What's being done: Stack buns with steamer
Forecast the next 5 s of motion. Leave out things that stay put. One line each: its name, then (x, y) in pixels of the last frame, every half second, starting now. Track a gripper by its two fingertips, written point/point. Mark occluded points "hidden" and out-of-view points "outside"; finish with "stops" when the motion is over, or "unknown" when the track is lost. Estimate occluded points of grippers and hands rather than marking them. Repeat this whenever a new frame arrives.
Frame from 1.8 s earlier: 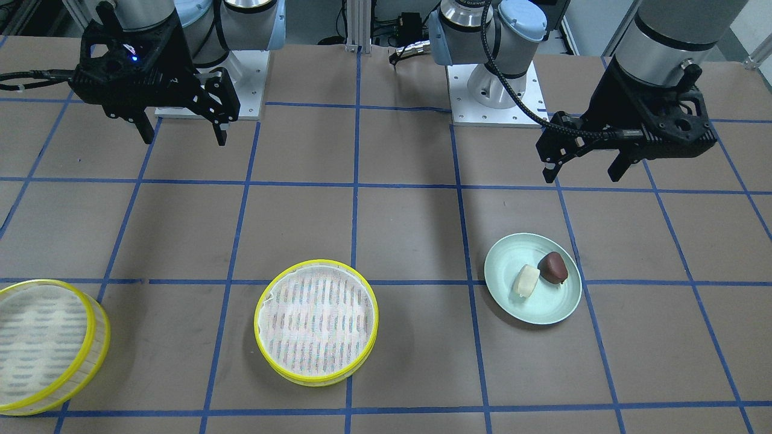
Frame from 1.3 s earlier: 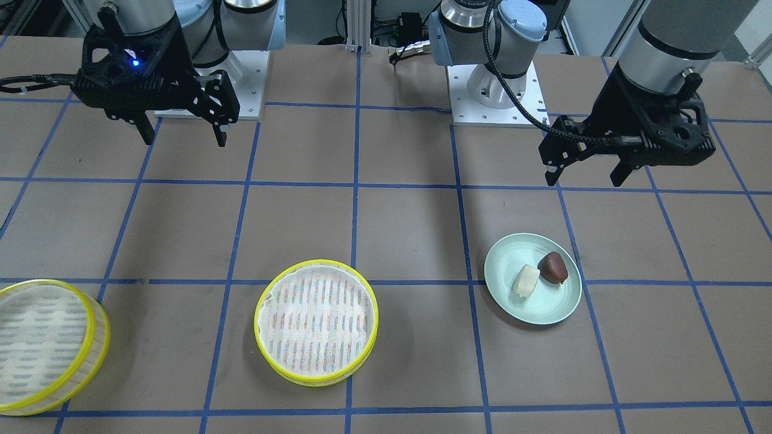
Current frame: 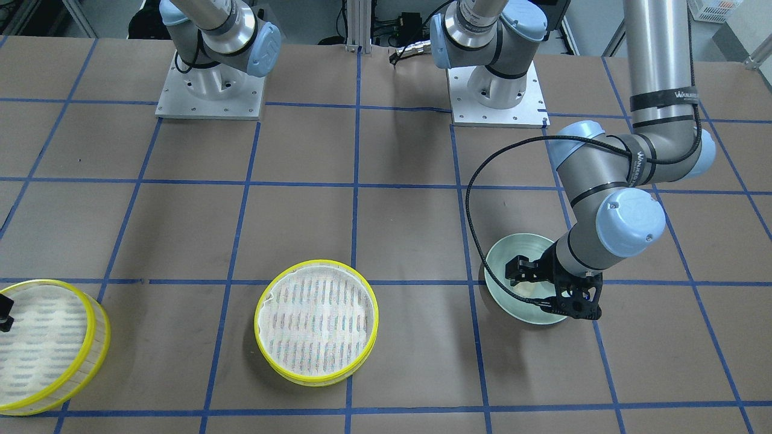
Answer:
white bun: (526, 281) hidden hidden hidden (368, 309) (362, 310) (357, 312) (353, 313) (353, 313) (353, 313) hidden
yellow-rimmed steamer tray: (41, 346) (41, 346) (41, 346) (41, 346) (41, 346) (41, 341) (42, 336) (65, 330) (153, 318) (240, 307) (277, 305)
robot's left gripper: (555, 288)/(513, 281) (533, 295)/(518, 293) (513, 315)/(506, 316) (442, 333)/(438, 335) (382, 324)/(378, 326) (359, 318)/(354, 320) (372, 309)/(340, 322) (456, 315)/(412, 326) (582, 300)/(533, 308) (594, 282)/(550, 289) (577, 273)/(536, 279)
robot's right gripper: (8, 326)/outside outside outside outside outside outside outside outside outside (140, 298)/(134, 298) (249, 295)/(244, 295)

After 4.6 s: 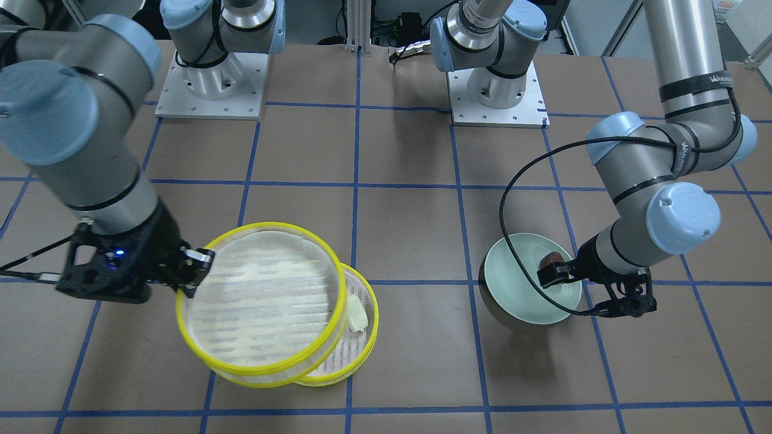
brown bun: (554, 268) (554, 268) (554, 268) (554, 268) (554, 268) (553, 268) (550, 269) (551, 277) (553, 287) (547, 293) (536, 296)
yellow-rimmed steamer tray: (263, 304) (282, 305) (300, 306) (311, 307) stops
robot's left gripper: (588, 278)/(545, 284) (574, 272)/(533, 278) (567, 276)/(527, 280) (567, 275)/(527, 278) (575, 271)/(534, 275) (568, 271)/(531, 275) (552, 275)/(542, 276) (555, 285)/(548, 287) (559, 295)/(555, 297) (555, 303)/(551, 306) (541, 303)/(537, 306)
robot's right gripper: (184, 292)/(179, 292) (251, 300)/(247, 300) (249, 292)/(244, 292) (251, 290)/(247, 289) (253, 294)/(248, 294) (254, 293)/(250, 292) (256, 294)/(252, 293) (256, 297)/(252, 296) (256, 297)/(252, 296) (257, 298)/(246, 296) (265, 288)/(222, 280)

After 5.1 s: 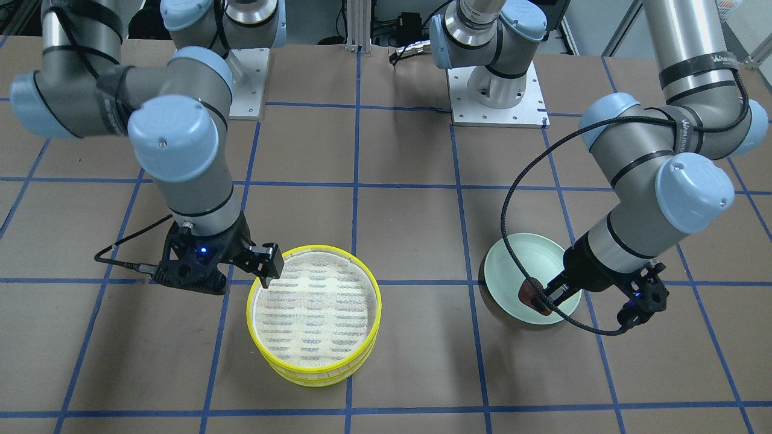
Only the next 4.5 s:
brown bun: (534, 297) (489, 298) (444, 300) (404, 307) (371, 320) (346, 329) stops
robot's left gripper: (540, 303)/(537, 306) (530, 298)/(527, 302) (467, 306)/(465, 310) (390, 303)/(388, 307) (353, 303)/(350, 307) (354, 292)/(340, 314) (387, 293)/(358, 318) (502, 292)/(459, 303) (582, 240)/(531, 245) (599, 197)/(545, 200)
robot's right gripper: (264, 281)/(218, 273) (248, 175)/(189, 166) (241, 134)/(179, 127) (232, 127)/(167, 124) (233, 125)/(167, 124) (235, 124)/(169, 125) stops

